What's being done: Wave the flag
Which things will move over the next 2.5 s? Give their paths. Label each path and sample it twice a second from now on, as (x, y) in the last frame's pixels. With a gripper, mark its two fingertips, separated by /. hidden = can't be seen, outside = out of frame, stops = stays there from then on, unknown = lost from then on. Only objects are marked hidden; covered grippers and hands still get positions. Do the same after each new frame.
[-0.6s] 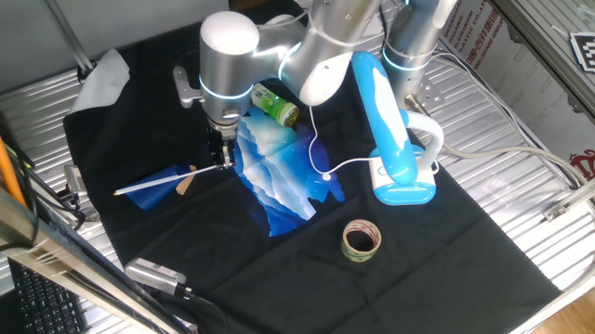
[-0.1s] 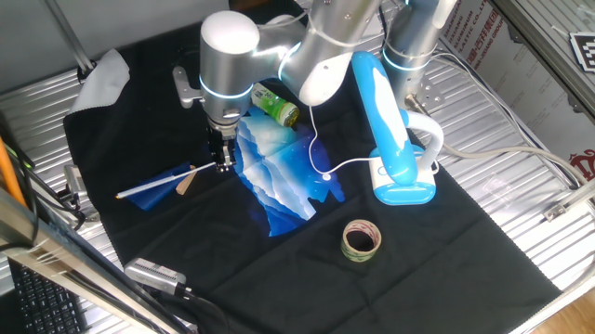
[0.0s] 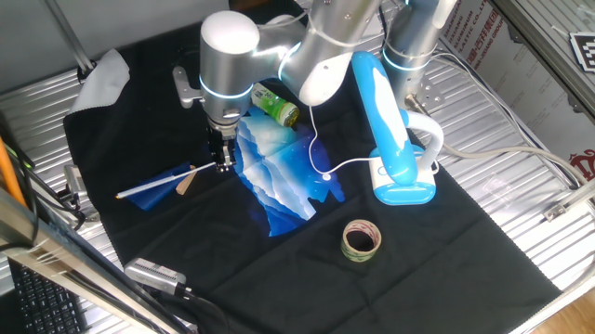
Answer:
gripper: (219, 170)/(219, 168) (221, 174)/(217, 164) (223, 176)/(216, 158) (224, 173)/(216, 155) (228, 169)/(219, 150) (226, 169)/(216, 150)

